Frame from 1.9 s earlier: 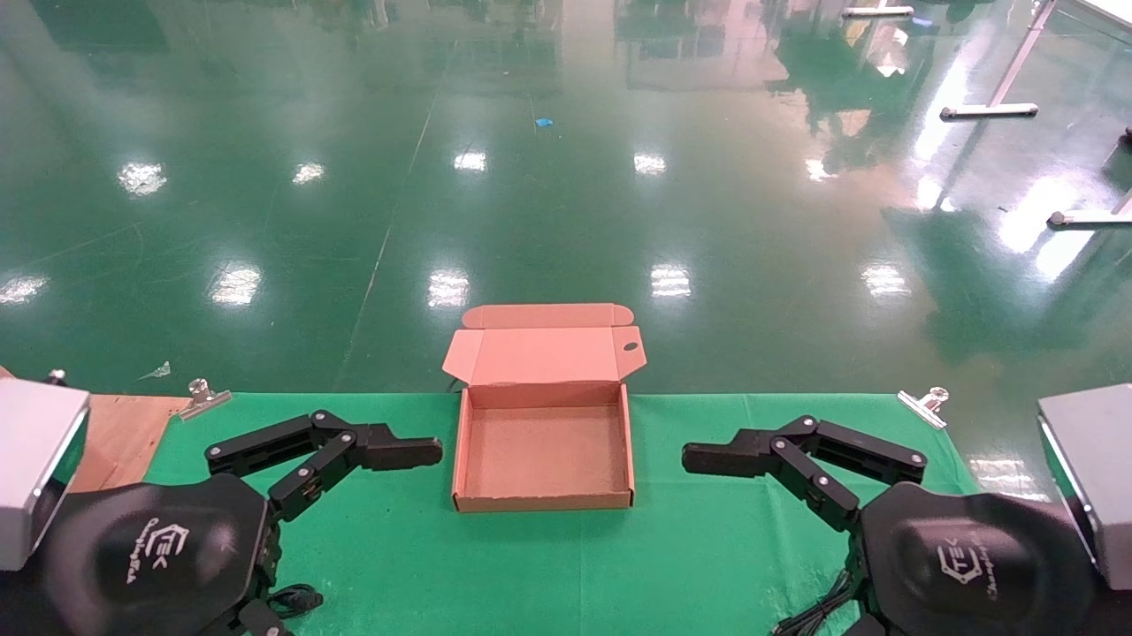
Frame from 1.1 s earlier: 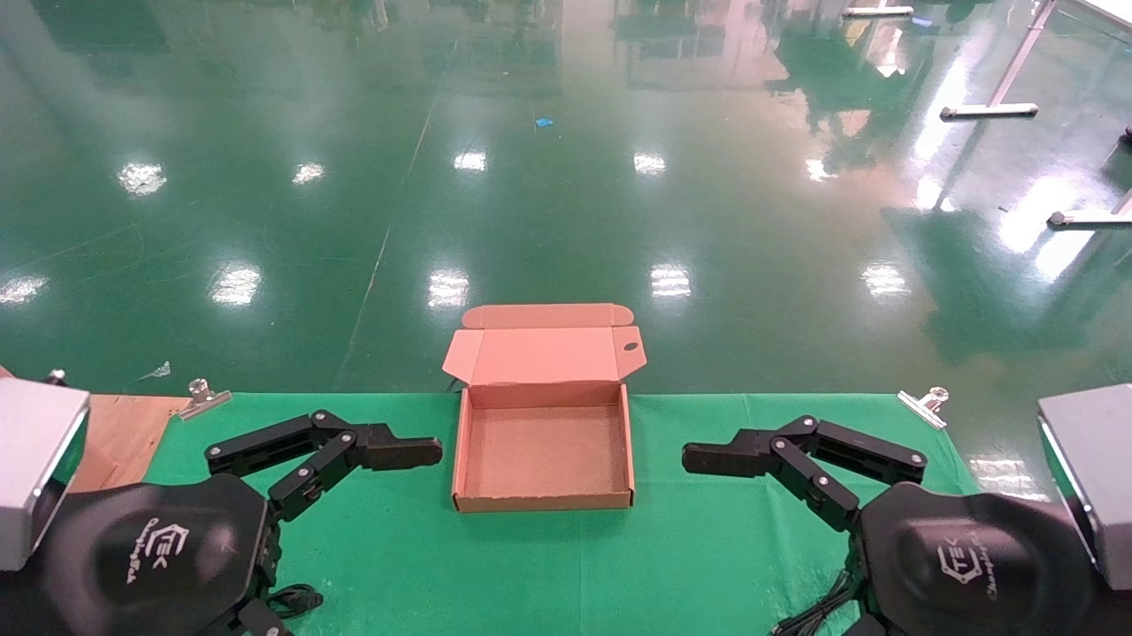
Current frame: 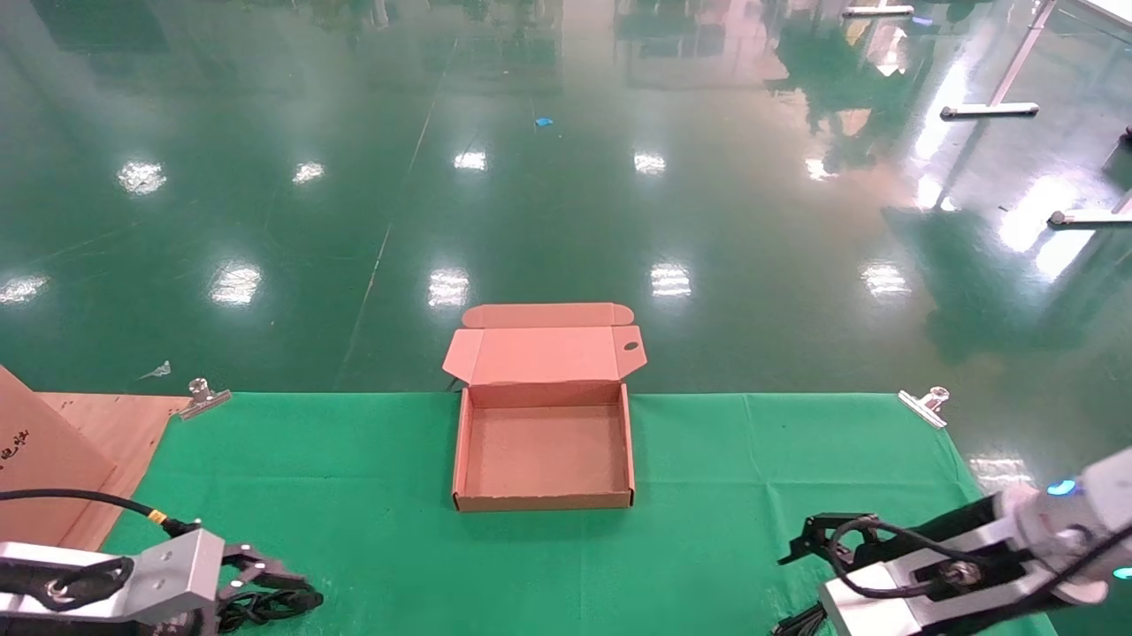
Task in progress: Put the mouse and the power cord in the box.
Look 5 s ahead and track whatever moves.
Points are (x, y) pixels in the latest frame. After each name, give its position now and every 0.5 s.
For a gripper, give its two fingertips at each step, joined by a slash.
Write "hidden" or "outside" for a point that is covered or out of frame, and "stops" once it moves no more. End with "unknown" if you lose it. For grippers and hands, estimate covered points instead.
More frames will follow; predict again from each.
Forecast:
black wired mouse: hidden hidden hidden hidden hidden hidden hidden (888, 549) (712, 443) (647, 405) (638, 407)
bundled black power cord: (253, 608) (253, 608) (253, 608) (253, 608) (253, 610) (253, 613) (255, 616) (299, 587) (386, 464) (449, 403) (504, 372)
robot's left gripper: outside/(299, 588) outside/(251, 582) (225, 624)/(233, 552) outside/(228, 568) outside/(232, 572) (231, 634)/(237, 584) (242, 625)/(246, 602) (291, 581)/(296, 564) (368, 475)/(374, 457) (458, 372)/(464, 355) (488, 350)/(493, 335)
robot's right gripper: outside/(790, 593) outside/(793, 571) outside/(776, 586) outside/(775, 588) outside/(776, 591) outside/(773, 607) outside/(776, 618) (765, 561)/(760, 552) (711, 423)/(707, 414) (620, 336)/(616, 327) (620, 340)/(616, 331)

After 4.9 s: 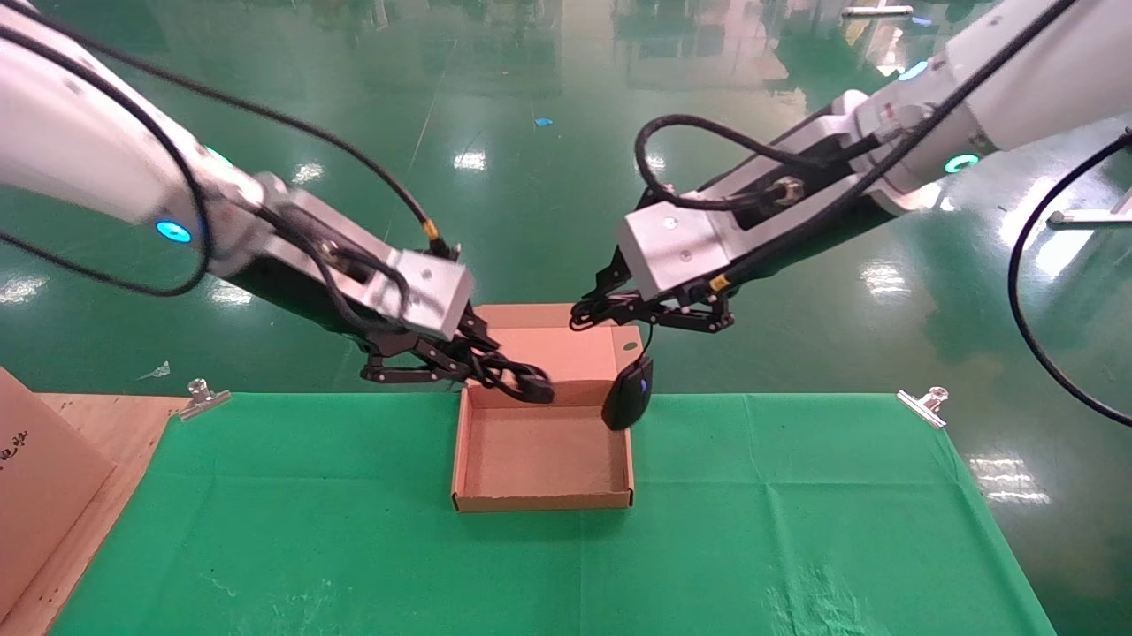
black wired mouse: (626, 394) (685, 459) (690, 465) (670, 487) (622, 485) (568, 474) (536, 470) (511, 469) (501, 468) stops
bundled black power cord: (493, 371) (548, 374) (573, 418) (581, 472) (584, 482) stops
robot's left gripper: (478, 358)/(483, 342) (531, 352)/(532, 339) (561, 418)/(562, 404) (560, 414)/(562, 392) (495, 378)/(492, 330) (377, 399)/(367, 323) (365, 409)/(351, 328) (369, 411)/(355, 330) (401, 436)/(382, 348) (432, 472)/(410, 374) (445, 524)/(428, 407)
robot's right gripper: (615, 337)/(610, 327) (653, 374)/(649, 364) (666, 417)/(663, 407) (646, 427)/(642, 417) (571, 397)/(567, 388) (526, 403)/(523, 396) (537, 406)/(534, 398) (542, 412)/(534, 397) (538, 476)/(530, 431) (536, 530)/(544, 451) (566, 557)/(585, 456)

